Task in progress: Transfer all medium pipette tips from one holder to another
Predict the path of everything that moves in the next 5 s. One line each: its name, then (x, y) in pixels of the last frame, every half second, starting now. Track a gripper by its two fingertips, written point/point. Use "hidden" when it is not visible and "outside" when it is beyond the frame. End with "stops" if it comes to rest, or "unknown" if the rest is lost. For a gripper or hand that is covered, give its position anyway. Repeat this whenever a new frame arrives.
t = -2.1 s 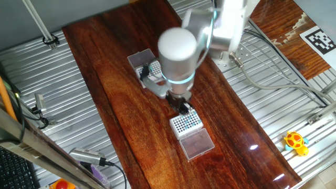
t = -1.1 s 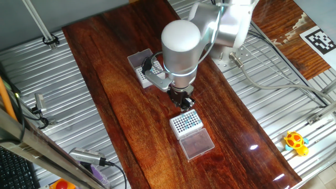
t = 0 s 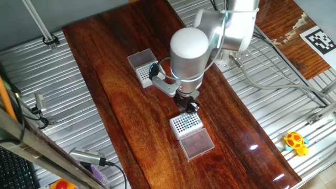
blue pipette tip: (183, 119) (183, 119) (183, 119) (183, 119) (184, 119) (183, 118) (183, 115) (182, 111) (181, 106) (180, 103) (179, 96)
gripper: (187, 113)/(183, 110) (187, 114)/(183, 111) (187, 115)/(183, 112) (186, 116)/(183, 114) (185, 115)/(184, 115) (185, 115)/(184, 114) (185, 111)/(183, 111) (185, 108)/(184, 108) (183, 100)/(181, 99) (182, 100)/(181, 100) (179, 93)/(178, 93)

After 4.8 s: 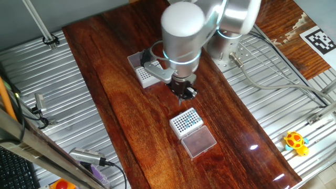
blue pipette tip: (180, 101) (176, 89) (174, 86) (169, 76) (168, 75) (161, 68) (158, 66) (156, 66) (153, 66) stops
gripper: (182, 98)/(180, 97) (178, 85)/(177, 84) (176, 84)/(175, 84) (169, 71)/(168, 70) (169, 72)/(168, 71) (161, 63)/(160, 62) (160, 62)/(159, 61) (159, 60)/(158, 60) (154, 62)/(153, 61) stops

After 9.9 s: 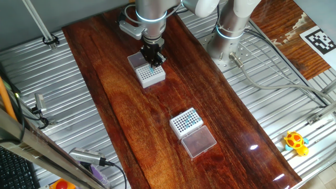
gripper: (154, 67)/(153, 67) (153, 68)/(153, 67) (154, 67)/(153, 67) (154, 67)/(153, 67) (155, 68)/(151, 66) (154, 67)/(151, 65) (153, 66)/(153, 66) (160, 75)/(160, 75) (164, 83)/(164, 83) (172, 89)/(172, 89) (177, 96)/(177, 96)

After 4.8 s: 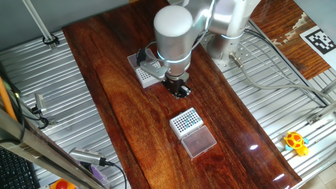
gripper: (176, 96)/(176, 96) (180, 101)/(180, 101) (186, 112)/(186, 112) (186, 113)/(186, 113) (187, 120)/(183, 117) (187, 120)/(183, 118) (189, 120)/(185, 118) (189, 120)/(185, 117) (189, 120)/(185, 117) stops

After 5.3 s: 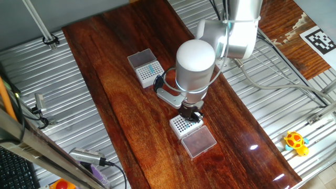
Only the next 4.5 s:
blue pipette tip: (187, 122) (187, 121) (188, 118) (190, 114) (190, 110) (190, 110) (179, 100) (173, 95) (173, 94) (164, 84)
gripper: (188, 120)/(187, 119) (188, 119)/(187, 118) (190, 114)/(189, 114) (192, 110)/(191, 109) (191, 107)/(191, 106) (192, 106)/(191, 106) (181, 97)/(180, 97) (174, 91)/(173, 90) (172, 89)/(171, 88) (163, 76)/(162, 75)

